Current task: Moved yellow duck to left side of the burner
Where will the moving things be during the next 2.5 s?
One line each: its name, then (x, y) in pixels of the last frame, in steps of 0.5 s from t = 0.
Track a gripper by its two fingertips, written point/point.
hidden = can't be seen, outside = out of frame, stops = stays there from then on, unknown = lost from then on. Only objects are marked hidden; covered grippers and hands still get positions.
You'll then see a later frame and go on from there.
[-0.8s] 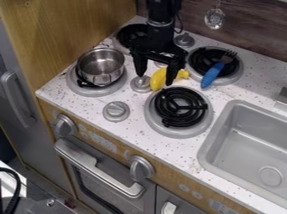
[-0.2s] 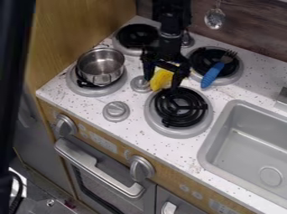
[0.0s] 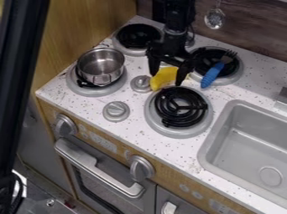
yellow toy duck: (167, 77) (168, 75) (167, 68) (162, 53) (148, 51) (142, 57)
black robot gripper: (153, 76)/(178, 86) (153, 78)/(176, 86) (151, 73)/(173, 80) (149, 59)/(166, 64) (136, 57)/(152, 61) (126, 62)/(145, 67)

